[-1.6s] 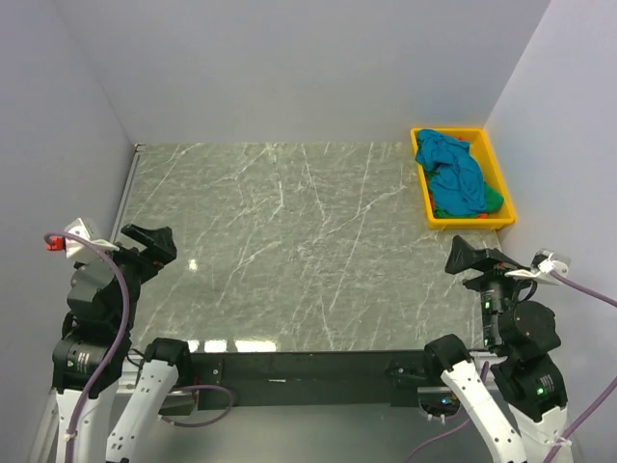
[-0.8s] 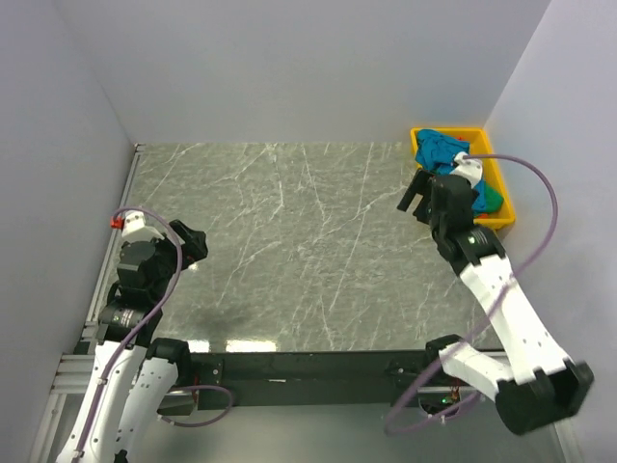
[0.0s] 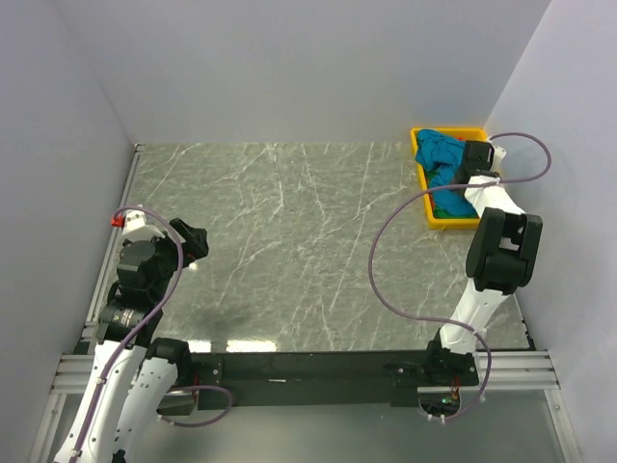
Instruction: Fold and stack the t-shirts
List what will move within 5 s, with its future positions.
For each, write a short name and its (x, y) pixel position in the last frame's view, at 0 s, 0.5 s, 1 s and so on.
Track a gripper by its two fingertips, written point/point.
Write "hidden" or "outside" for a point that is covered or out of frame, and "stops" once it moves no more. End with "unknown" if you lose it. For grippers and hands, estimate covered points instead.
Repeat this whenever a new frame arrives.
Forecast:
teal t-shirt: (451, 173) (451, 173) (451, 173) (418, 182) (360, 197) (284, 228) (311, 226) (300, 232) (264, 227) (260, 232) (260, 232)
robot's left gripper: (174, 242)/(204, 230) (174, 242)/(204, 230) (174, 242)/(204, 231) (176, 242)/(206, 231) (177, 242)/(207, 231) (177, 242)/(206, 231) (182, 243)/(211, 233) (180, 243)/(209, 232) (173, 241)/(202, 229) (199, 245)/(227, 237) (201, 251)/(229, 242)
robot's right gripper: (459, 191)/(474, 199) (459, 189)/(472, 195) (462, 184)/(462, 184) (405, 145)/(405, 145) (294, 163)/(294, 163) (243, 174)/(243, 174) (351, 169)/(351, 169) (340, 165)/(340, 165) (206, 184)/(219, 181) (307, 226)/(321, 223) (299, 268)/(311, 262)

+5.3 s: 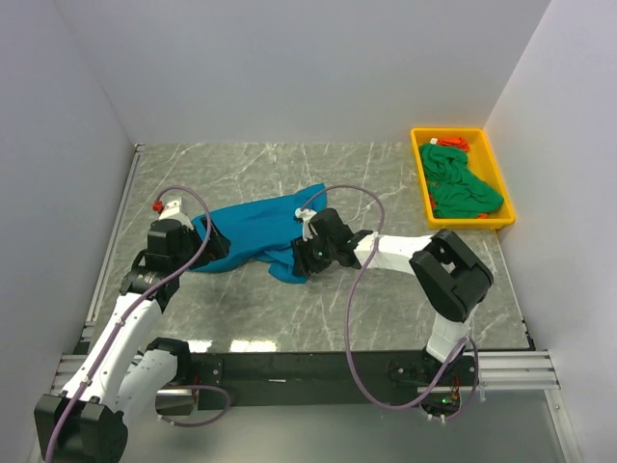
teal t-shirt: (260, 232) (262, 233) (298, 247) (299, 247) (299, 247) (301, 240) (279, 226) stops
robot's left gripper: (200, 251)/(229, 242) (204, 254)/(233, 245) (255, 278)/(283, 282) (280, 287)/(303, 296) (292, 294)/(301, 297) (259, 244)/(259, 244) (161, 217)/(162, 216) (167, 234)/(186, 215) (208, 263)/(226, 245) (213, 259)/(223, 245) (216, 260)/(223, 250)
robot's right gripper: (293, 273)/(303, 268) (322, 254)/(322, 254) (360, 247)/(360, 247) (362, 253)/(362, 253) (364, 256)/(364, 256) (370, 255)/(370, 255) (375, 258)/(375, 258) (376, 267)/(376, 267) stops

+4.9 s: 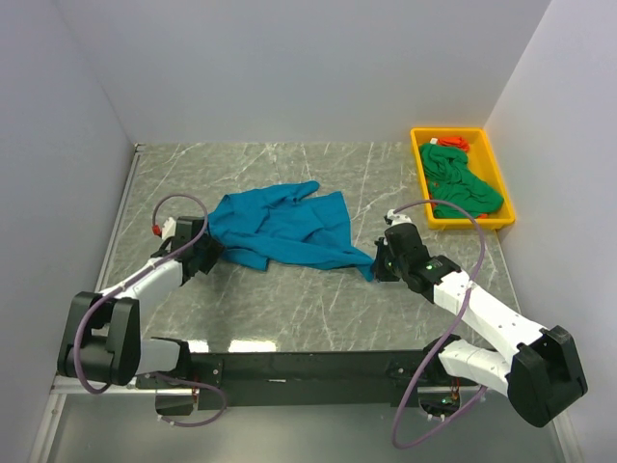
teal t-shirt: (280, 227) (273, 231) (268, 234) (268, 234) (258, 250) (256, 252) (268, 245) (287, 231) (294, 218) stops
robot's left gripper: (216, 260)/(224, 248) (215, 254)/(215, 254) (164, 255)/(164, 255) (141, 243)/(141, 243) (118, 240)/(138, 219) (196, 236)/(220, 224) (248, 252)/(271, 245) (291, 217)/(311, 210) (261, 214)/(288, 202) (213, 281)/(239, 264) (216, 294)/(232, 284)
robot's right gripper: (373, 269)/(373, 269) (374, 268)/(374, 268) (385, 263)/(385, 263) (379, 275)/(379, 275) (367, 264)/(378, 264) (326, 256)/(337, 255) (322, 249)/(331, 250) (348, 211)/(356, 215) (365, 209)/(379, 215) (372, 254)/(389, 259) (376, 256)/(393, 261)

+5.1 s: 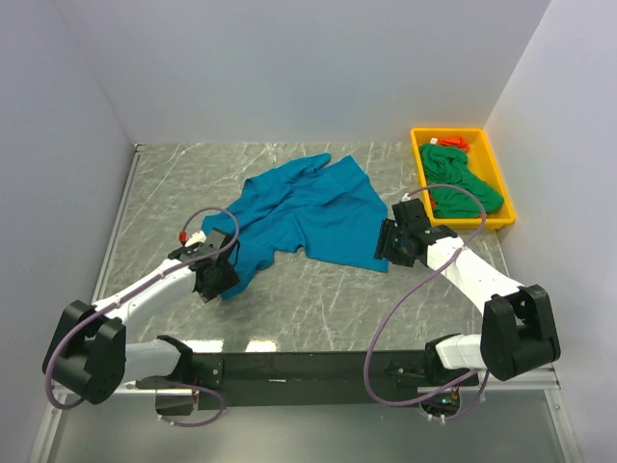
teal t-shirt: (294, 218) (294, 218) (294, 218) (295, 219) (295, 219) (295, 219) (292, 213) (274, 200) (255, 233) (288, 306) (295, 292)
robot's left gripper: (216, 295)/(232, 285) (217, 297)/(231, 290) (225, 292)/(225, 292) (221, 285)/(221, 285) (218, 284)/(218, 284) (216, 281)/(216, 281) (207, 261)/(207, 261) (128, 148)/(128, 148) outside (175, 175)/(175, 175) (215, 187)/(215, 187)
robot's right gripper: (376, 256)/(393, 261) (378, 259)/(396, 263) (383, 261)/(399, 265) (382, 259)/(396, 263) (381, 265)/(395, 269) (381, 265)/(384, 266) (393, 256)/(393, 256) (430, 161)/(430, 161) (525, 183)/(525, 183) (419, 210)/(419, 210) (400, 215)/(400, 215)

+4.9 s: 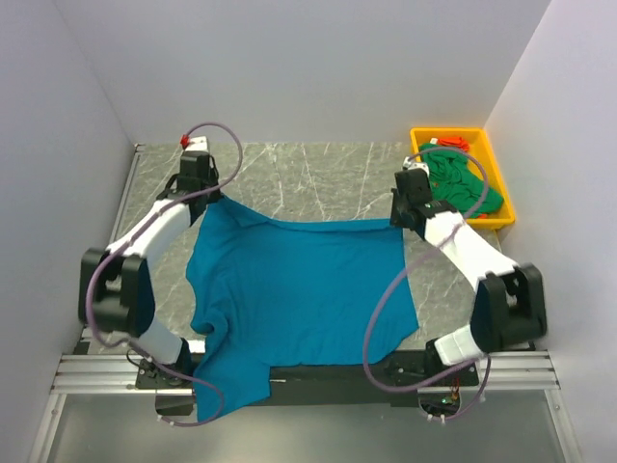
teal t-shirt: (295, 294) (299, 271) (300, 268) (301, 266) (301, 271) (301, 275) (301, 279) stops
robot's left gripper: (213, 191)/(213, 191) (222, 166)/(222, 166) (222, 162)/(222, 162) (215, 171)/(215, 171) (212, 202)/(212, 202) (210, 211)/(210, 211) (216, 247)/(216, 247) (217, 253)/(217, 253) (220, 266)/(220, 265) (197, 255)/(215, 237) (200, 227)/(212, 218)
robot's right gripper: (400, 219)/(400, 219) (406, 190)/(406, 190) (400, 185)/(400, 185) (402, 189)/(402, 189) (408, 199)/(408, 199) (411, 205)/(411, 205) (411, 227)/(411, 227) (412, 232)/(412, 232) (408, 231)/(416, 234) (400, 219)/(414, 225) (384, 215)/(395, 220)

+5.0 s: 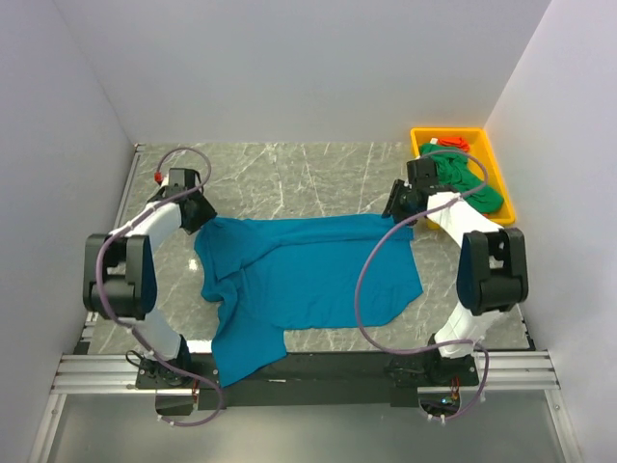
teal t-shirt: (301, 280) (297, 279) (291, 270) (287, 257) stops
robot's left gripper: (200, 226)/(212, 217) (201, 228)/(204, 227) (196, 211)/(199, 209) (177, 200)/(200, 186) (168, 254)/(191, 235) (163, 260)/(186, 241) (162, 259)/(185, 240) (162, 258)/(185, 240) (160, 258)/(183, 239) (165, 262)/(186, 245) (171, 260)/(188, 248)
robot's right gripper: (383, 216)/(394, 220) (379, 222)/(389, 227) (377, 207)/(387, 212) (381, 198)/(391, 203) (379, 242)/(391, 246) (381, 261)/(393, 263) (382, 265)/(388, 266) (400, 273)/(400, 273) (415, 294)/(427, 300) (363, 270)/(374, 271) (260, 304)/(267, 296)

